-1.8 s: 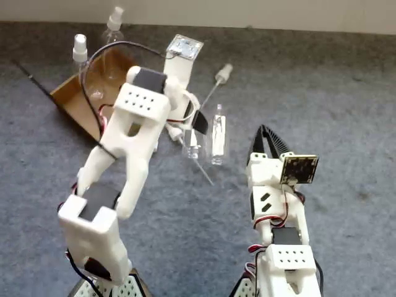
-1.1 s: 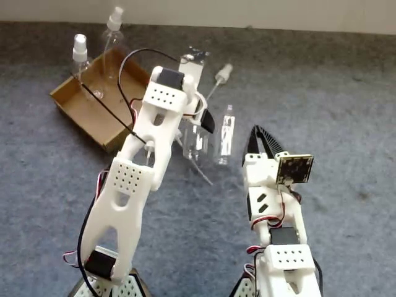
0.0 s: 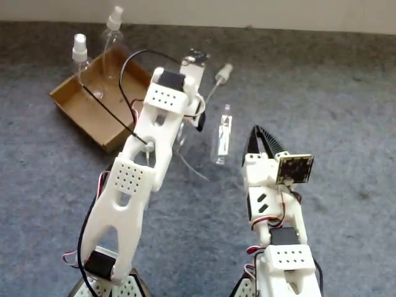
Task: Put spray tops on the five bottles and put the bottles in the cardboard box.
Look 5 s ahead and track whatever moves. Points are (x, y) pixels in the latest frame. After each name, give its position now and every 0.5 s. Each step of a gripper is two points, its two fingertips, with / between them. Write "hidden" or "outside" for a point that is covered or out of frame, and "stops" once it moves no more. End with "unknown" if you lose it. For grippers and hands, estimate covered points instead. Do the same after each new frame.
clear plastic bottle: (187, 131) (196, 121) (192, 123) (171, 154) (164, 190) (167, 206) (168, 214) (168, 214) (168, 214) (168, 212) (171, 199)
left gripper: (179, 125)/(200, 132) (188, 113)/(210, 121) (183, 115)/(208, 123) (162, 146)/(190, 158) (154, 181)/(182, 196) (155, 196)/(183, 215) (154, 206)/(182, 228) (153, 209)/(180, 232) (156, 207)/(183, 233) (160, 202)/(181, 228) (163, 189)/(181, 211)

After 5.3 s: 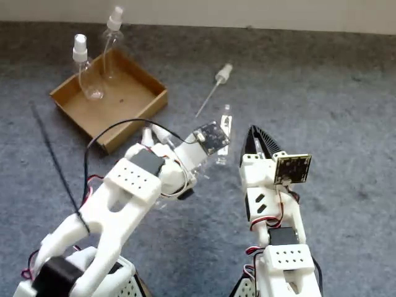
clear plastic bottle: (179, 183) (174, 167) (152, 157) (131, 154) (94, 152) (79, 153) (79, 153) (86, 153) (95, 153) (130, 158) (165, 162)
white spray top with tube: (174, 147) (174, 147) (174, 147) (174, 147) (174, 147) (174, 147) (174, 147) (175, 138) (176, 128) (233, 105) (290, 82)
left gripper: (168, 174)/(188, 196) (161, 156)/(189, 178) (139, 150)/(173, 161) (116, 148)/(154, 152) (76, 150)/(114, 145) (61, 155)/(96, 143) (61, 155)/(96, 143) (68, 153)/(105, 144) (77, 150)/(116, 145) (114, 153)/(152, 153) (150, 156)/(189, 161)
right gripper: (251, 126)/(254, 125) (251, 126)/(254, 125) (249, 145)/(253, 144) (225, 138)/(229, 136) (191, 134)/(204, 126) (155, 131)/(174, 120) (155, 137)/(172, 127) (158, 130)/(172, 121) (161, 119)/(172, 112) (213, 99)/(237, 93) (265, 78)/(302, 74)

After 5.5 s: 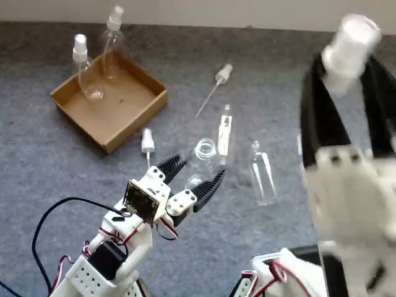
clear plastic bottle: (200, 167) (211, 180) (222, 193) (225, 196) (225, 196) (224, 196) (224, 196) (223, 195) (217, 189) (211, 183) (202, 173)
white spray top with tube: (346, 59) (357, 116) (368, 174) (334, 134) (286, 109) (264, 120) (255, 138) (245, 152) (235, 153) (225, 155) (210, 147)
left gripper: (186, 159)/(225, 169) (197, 170)/(236, 184) (209, 181)/(247, 200) (211, 183)/(249, 203) (211, 183)/(249, 203) (211, 183)/(249, 203) (211, 184)/(248, 204) (210, 183)/(247, 203) (204, 177)/(242, 195) (198, 171)/(237, 187) (187, 162)/(227, 174)
right gripper: (317, 57)/(368, 54) (329, 110)/(380, 108) (341, 164)/(392, 162) (308, 131)/(354, 131) (266, 106)/(301, 103) (246, 118)/(279, 113) (239, 136)/(268, 131) (236, 151)/(262, 145) (246, 152)/(275, 145) (255, 154)/(288, 145) (250, 156)/(277, 148)

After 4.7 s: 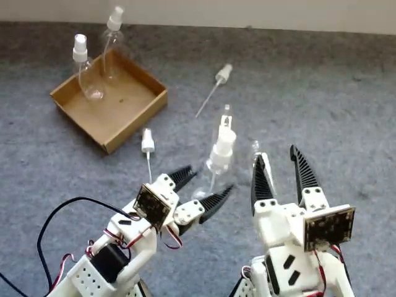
clear plastic bottle: (209, 180) (197, 168) (184, 157) (173, 146) (178, 147) (184, 149) (192, 157) (189, 155) (181, 148) (185, 149) (196, 149)
white spray top with tube: (221, 155) (203, 142) (184, 129) (169, 116) (166, 116) (167, 117) (184, 124) (183, 123) (169, 117) (164, 133) (160, 157)
left gripper: (196, 169)/(235, 184) (182, 158)/(222, 168) (167, 146)/(209, 151) (155, 136)/(198, 135) (156, 138)/(201, 136) (161, 142)/(206, 139) (175, 149)/(217, 150) (173, 148)/(215, 150) (161, 142)/(205, 141) (165, 146)/(207, 145) (173, 150)/(213, 152)
right gripper: (259, 155)/(293, 145) (244, 157)/(267, 150) (229, 159)/(242, 156) (211, 166)/(215, 165) (192, 179)/(196, 176) (182, 186)/(185, 183) (198, 176)/(202, 173) (196, 174)/(200, 171) (178, 181)/(181, 178) (185, 173)/(189, 170) (200, 166)/(204, 164)

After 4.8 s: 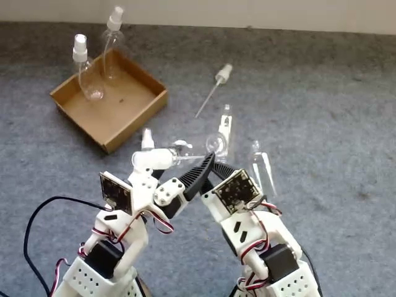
clear plastic bottle: (197, 150) (194, 148) (159, 133) (140, 120) (131, 101) (129, 82) (128, 73) (130, 74) (132, 78) stops
white spray top with tube: (160, 159) (160, 155) (133, 143) (120, 124) (119, 89) (121, 63) (122, 51) (123, 52) (125, 56) stops
left gripper: (174, 150)/(214, 152) (172, 149)/(212, 151) (136, 136)/(178, 133) (117, 124)/(160, 120) (112, 103)/(152, 101) (114, 83)/(145, 82) (114, 73)/(144, 73) (115, 74)/(145, 73) (117, 76)/(147, 76) (117, 78)/(149, 80) (115, 81)/(150, 84)

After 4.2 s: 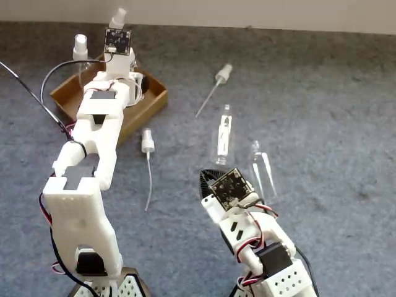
clear plastic bottle: (223, 136) (223, 136) (223, 136) (223, 136) (223, 136) (223, 136) (223, 136) (222, 137) (219, 135) (216, 128) (212, 121)
left gripper: (118, 77)/(148, 77) (116, 80)/(149, 81) (115, 82)/(151, 85) (118, 88)/(156, 92) (140, 105)/(177, 111) (162, 122)/(198, 131) (183, 134)/(217, 146) (198, 132)/(230, 143) (208, 128)/(237, 138) (208, 121)/(234, 130) (209, 113)/(231, 121)
right gripper: (200, 172)/(204, 170) (200, 170)/(204, 168) (200, 168)/(204, 166) (207, 166)/(210, 163) (237, 159)/(241, 158) (268, 153)/(271, 152) (292, 148)/(295, 148) (290, 152)/(293, 152) (288, 154)/(292, 154) stops

